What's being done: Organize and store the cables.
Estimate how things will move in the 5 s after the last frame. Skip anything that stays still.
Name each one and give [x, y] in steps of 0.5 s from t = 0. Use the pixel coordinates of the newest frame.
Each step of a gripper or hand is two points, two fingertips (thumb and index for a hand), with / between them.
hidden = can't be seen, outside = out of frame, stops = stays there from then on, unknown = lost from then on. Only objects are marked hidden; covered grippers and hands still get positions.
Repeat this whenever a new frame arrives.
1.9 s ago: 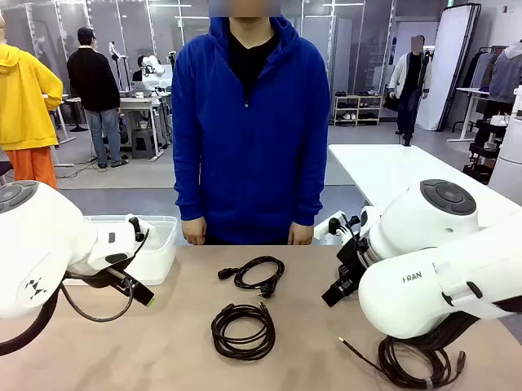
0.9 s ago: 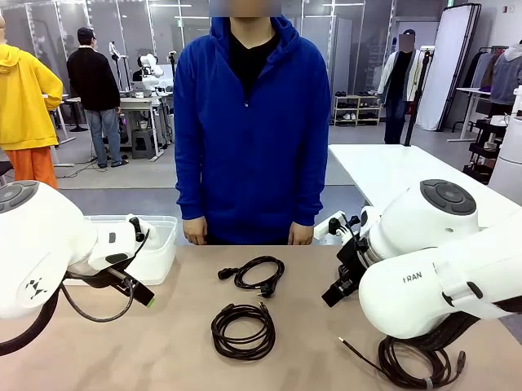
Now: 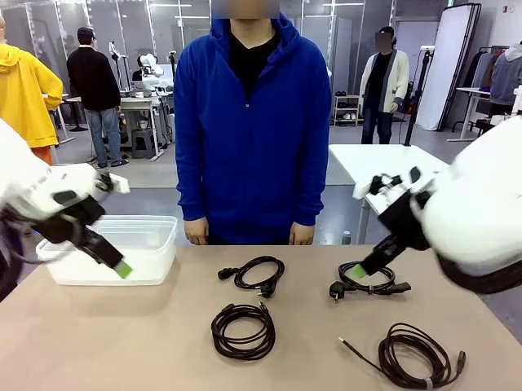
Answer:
black power cord: [255, 275] [255, 275] [255, 275] [255, 275] [255, 275] [257, 268] [260, 254] [274, 217] [300, 184] [351, 164] [358, 165]
hand on the left: [207, 239]/[204, 245] [207, 239]/[204, 245] [207, 239]/[204, 245] [207, 239]/[204, 244] [206, 235]/[203, 241] [202, 232]/[199, 239] [205, 229]/[201, 236] [235, 222]/[230, 230] [295, 175]/[298, 182] [361, 163]/[356, 171] [377, 176]/[376, 183]
hand on the right: [290, 241]/[295, 247] [290, 241]/[295, 247] [290, 241]/[295, 247] [280, 239]/[285, 245] [249, 228]/[249, 237] [256, 237]/[252, 245] [269, 240]/[264, 248] [262, 201]/[268, 211] [294, 170]/[298, 178] [347, 155]/[356, 160] [357, 155]/[366, 162]
robot's left gripper: [122, 274]/[102, 259] [15, 239]/[9, 224] outside outside outside stops
robot's right gripper: [383, 251]/[360, 271] [469, 238]/[459, 257] outside outside outside outside outside outside [498, 224]/[498, 254] [419, 221]/[423, 248] [390, 237]/[393, 262]

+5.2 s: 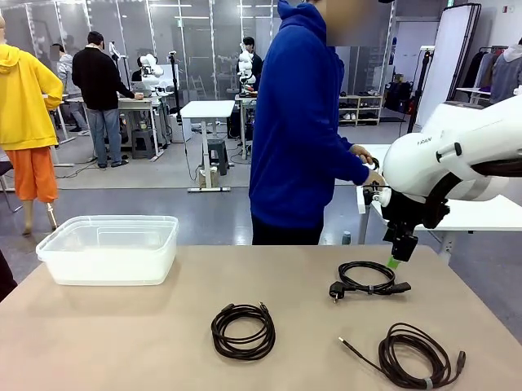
black power cord: [361, 166] [355, 169] [356, 169] hidden [378, 164] [382, 163] [392, 165] hidden [397, 154] [338, 151] [269, 169]
grey cable tie strap: hidden hidden hidden hidden hidden hidden hidden [350, 216] [348, 196] [321, 160] [268, 152]
hand on the left: [383, 181]/[384, 188] outside outside outside outside outside outside [351, 217]/[347, 222] [348, 196]/[345, 202] [320, 161]/[318, 167] [263, 151]/[260, 157]
hand on the right: [360, 156]/[369, 163] outside outside [376, 152]/[384, 157] [383, 152]/[393, 155] [386, 152]/[397, 156] [392, 154]/[407, 155] outside [402, 139]/[408, 142] [345, 129]/[345, 139] [274, 147]/[276, 160]
robot's right gripper: [388, 241]/[391, 265] [389, 240]/[392, 264] [373, 261]/[376, 285] [372, 269]/[375, 290] [369, 278]/[372, 299] [372, 289]/[373, 296] stops

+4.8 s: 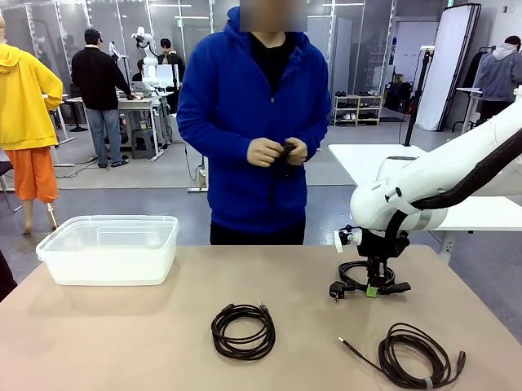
black power cord: [282, 165] [250, 175] [238, 172] [240, 169] [253, 169] [260, 169] [263, 170] [263, 173] stops
black power cord: [368, 280] [368, 280] [368, 280] [368, 280] [368, 280] [368, 280] [368, 280] [368, 280] [368, 280] [367, 278] [362, 265]
grey cable tie strap: [285, 148] [243, 157] [238, 153] [237, 148] [235, 143] [254, 149] [259, 157] [260, 161] [265, 159] [270, 162] [269, 162]
hand on the left: [282, 147]/[280, 154] [234, 156]/[231, 160] [236, 152]/[231, 159] [239, 149]/[235, 155] [237, 143]/[235, 151] [250, 147]/[256, 153] [254, 154]/[259, 162] [257, 158]/[261, 166] [263, 155]/[266, 161] stops
hand on the right: [287, 142]/[289, 156] [254, 156]/[258, 167] [243, 153]/[244, 165] [243, 151]/[243, 161] [250, 151]/[252, 160] [261, 147]/[260, 156] [263, 155]/[261, 167] [267, 160]/[262, 169] [268, 159]/[264, 167] [271, 160]/[268, 169] [269, 160]/[268, 169]
robot's right gripper: [371, 291]/[372, 295] [371, 291]/[372, 295] [371, 291]/[372, 295] [371, 291]/[372, 295] [371, 291]/[372, 295] [371, 291]/[372, 295] [371, 291]/[372, 295] [371, 291]/[372, 295] [371, 291]/[372, 295] [371, 291]/[372, 295] [367, 273]/[368, 278]

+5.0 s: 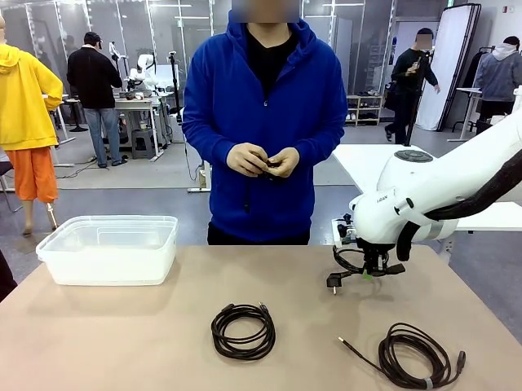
black power cord: [264, 174] [264, 174] hidden hidden hidden hidden [297, 167] [298, 166] hidden hidden hidden
black power cord: [362, 265] [357, 266] [329, 259] [296, 251] [264, 242] [249, 255] [242, 270] stops
grey cable tie strap: [269, 162] [267, 163] hidden hidden hidden hidden [295, 149] [296, 149] [300, 145] hidden hidden
hand on the left: [265, 156]/[268, 162] [262, 156]/[266, 163] outside outside outside outside [294, 151]/[298, 156] [295, 150]/[299, 155] [297, 145]/[302, 149] [296, 135]/[301, 140] [299, 131]/[303, 135]
hand on the right: [269, 160]/[268, 169] [269, 162]/[265, 169] outside outside outside outside [299, 154]/[299, 160] [300, 151]/[300, 157] [302, 144]/[302, 150] outside outside
robot's left gripper: outside outside outside outside outside outside outside outside outside outside [81, 234]/[84, 207]
robot's right gripper: [367, 273]/[368, 278] [365, 277]/[366, 282] [341, 258]/[342, 263] [305, 239]/[306, 243] [263, 241]/[263, 245] [245, 263]/[244, 267] [244, 274]/[243, 278] [246, 263]/[240, 282] [254, 255]/[247, 274] [281, 240]/[272, 259] [342, 228]/[330, 248]

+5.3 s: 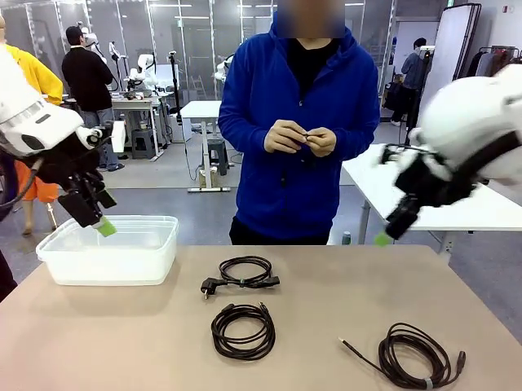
black power cord: [303, 156] [306, 156] [304, 159] [297, 165] [296, 166] [298, 168] [300, 170] [304, 172] [308, 182] [313, 196] [328, 215]
grey cable tie strap: [306, 136] [310, 139] [308, 146] [303, 156] [298, 154] [300, 160] [303, 165] [307, 168] [310, 176] [315, 189] [328, 209]
hand on the left: [302, 131]/[307, 134] [304, 134]/[309, 138] [303, 141]/[308, 144] [298, 149]/[303, 156] [293, 151]/[298, 156] [295, 156]/[300, 160] [298, 160]/[303, 165] [300, 163]/[301, 175] [300, 173]/[295, 184] [305, 183]/[298, 199] [304, 197]/[302, 213]
hand on the right: [308, 133]/[307, 140] [312, 135]/[310, 144] [312, 142]/[308, 148] [303, 152]/[301, 160] [301, 149]/[299, 156] [302, 154]/[301, 161] [304, 160]/[303, 165] [313, 162]/[311, 171] [315, 176]/[311, 186] [320, 193]/[313, 197] [332, 210]/[326, 215]
robot's left gripper: [108, 233]/[111, 205] [148, 236]/[154, 206] [189, 258]/[191, 226] [188, 253]/[190, 221] [208, 270]/[210, 238] [233, 267]/[235, 237] [235, 267]/[238, 239] [235, 270]/[238, 246] [239, 276]/[242, 256] [244, 284]/[246, 265] [244, 287]/[245, 267]
robot's right gripper: [388, 223]/[377, 242] [475, 229]/[463, 246] [498, 242]/[487, 259] [501, 238]/[490, 255] stops

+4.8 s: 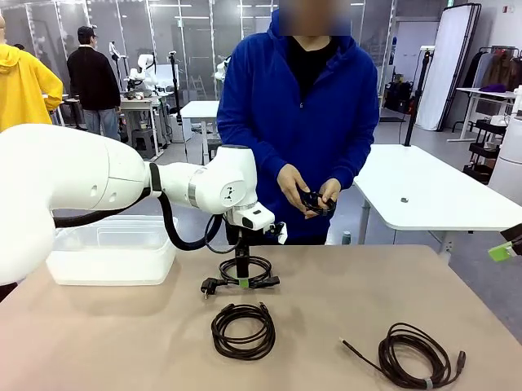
black power cord: [317, 204] [343, 230] [364, 263] [376, 283] stops
black power cord: [243, 275] [243, 275] [242, 274] [242, 264] [243, 240] [245, 216] [201, 196] [154, 194] [135, 198] [136, 201] [130, 203]
coiled black cable: [243, 332] [243, 332] [243, 332] [243, 332] [243, 332] [243, 332] [243, 332] [243, 332] [243, 332] [249, 326] [259, 318]
grey cable tie strap: [321, 201] [339, 221] [356, 250] [365, 268] stops
hand on the left: [309, 191]/[304, 210] [297, 206]/[299, 218] outside outside outside [235, 245]/[230, 252] [258, 239]/[254, 246] [262, 237]/[261, 244] [260, 250]/[255, 258] [273, 283]/[260, 293] [285, 299]/[272, 310]
hand on the right: [324, 200]/[317, 205] [345, 223]/[340, 230] [356, 239]/[372, 251] [356, 243]/[379, 257] [339, 230]/[351, 241] [321, 218]/[322, 225] [343, 233]/[347, 240] [354, 239]/[359, 246] [347, 235]/[351, 242] [330, 224]/[331, 231] [323, 217]/[322, 223]
robot's left gripper: [245, 285]/[246, 266] [243, 288]/[243, 273] [244, 287]/[245, 281] [245, 287]/[245, 283] [248, 259]/[249, 255] [244, 222]/[245, 218] [205, 197]/[208, 193] [138, 200]/[143, 196] [122, 205]/[127, 201] [125, 206]/[130, 202] [111, 211]/[115, 207]

